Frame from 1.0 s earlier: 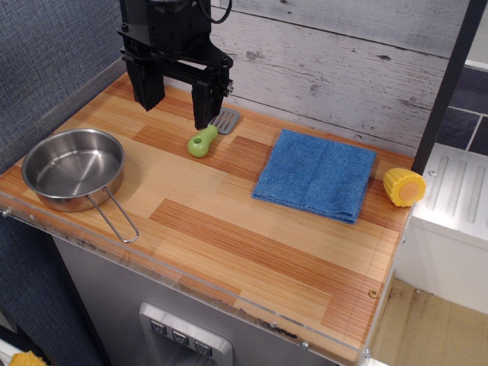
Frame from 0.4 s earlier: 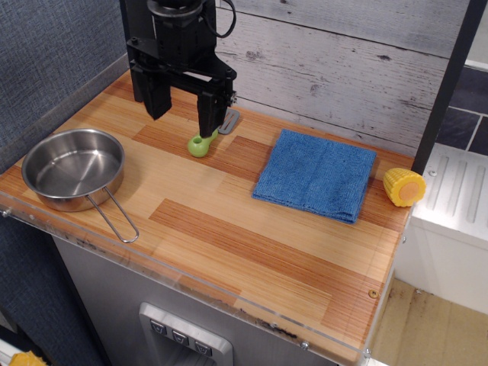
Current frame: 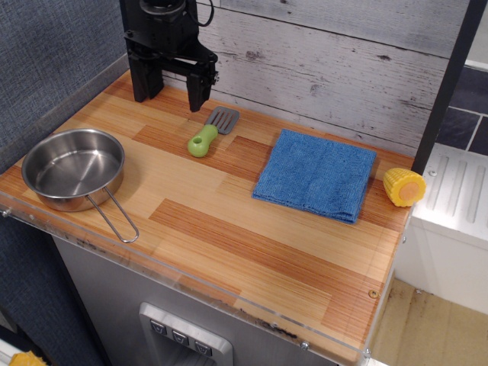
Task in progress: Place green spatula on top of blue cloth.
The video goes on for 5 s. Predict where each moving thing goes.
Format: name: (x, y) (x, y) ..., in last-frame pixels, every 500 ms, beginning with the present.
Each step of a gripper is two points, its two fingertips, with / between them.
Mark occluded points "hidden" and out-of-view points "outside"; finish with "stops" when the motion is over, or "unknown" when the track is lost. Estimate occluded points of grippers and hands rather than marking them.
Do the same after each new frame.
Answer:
green-handled gray spatula: (213, 131) (213, 131) (213, 131) (212, 131) (210, 130) (228, 117) (292, 112) (308, 145) (297, 164) stops
black robot gripper: (152, 98)/(194, 111) (164, 101)/(205, 116) (172, 110)/(212, 126) (175, 127)/(211, 141) (191, 136)/(209, 143) (208, 124)/(227, 131) (271, 118)/(291, 127) (286, 138)/(314, 151) (274, 135)/(316, 154) (207, 86)/(257, 101) (191, 95)/(237, 108)

